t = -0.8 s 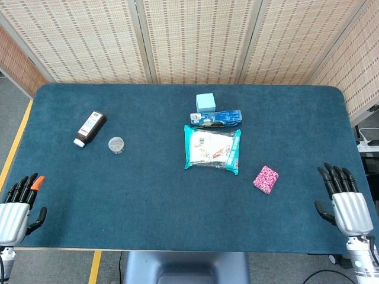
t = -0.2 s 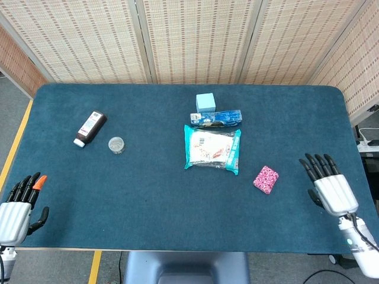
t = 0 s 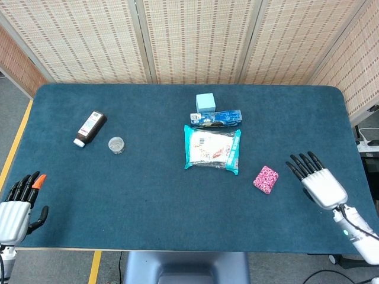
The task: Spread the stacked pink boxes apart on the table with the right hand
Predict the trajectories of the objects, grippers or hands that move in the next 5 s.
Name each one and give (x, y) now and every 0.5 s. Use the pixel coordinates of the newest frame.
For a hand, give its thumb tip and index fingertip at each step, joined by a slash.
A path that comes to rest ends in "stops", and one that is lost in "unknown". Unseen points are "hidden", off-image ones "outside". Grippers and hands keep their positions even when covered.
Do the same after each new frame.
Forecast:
pink patterned box: (266, 179) (266, 179) (266, 179) (266, 179) (266, 179) (265, 180) (265, 180) (265, 180) (254, 188) (235, 199) (227, 203)
right robot hand: (304, 189)/(287, 163) (285, 179)/(271, 164) (276, 181)/(263, 169) (270, 182)/(257, 171) (269, 183)/(255, 172) (269, 183)/(256, 173) (269, 183)/(256, 173) (269, 183)/(256, 173) (259, 192)/(245, 182) (240, 202)/(225, 195) (239, 200)/(223, 190)

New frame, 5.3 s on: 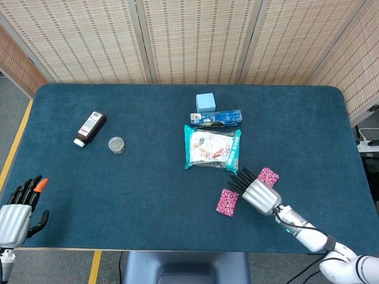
pink patterned box: (266, 180) (266, 180) (266, 180) (266, 180) (266, 180) (266, 180) (266, 180) (266, 180) (262, 186) (258, 210) (257, 209)
right robot hand: (245, 195)/(228, 183) (271, 182)/(256, 168) (270, 183)/(255, 171) (269, 184)/(254, 173) (269, 185)/(256, 175) (270, 185)/(257, 175) (270, 184)/(257, 175) (270, 184)/(257, 174) (266, 190)/(252, 180) (263, 212)/(246, 206) (265, 212)/(244, 199)

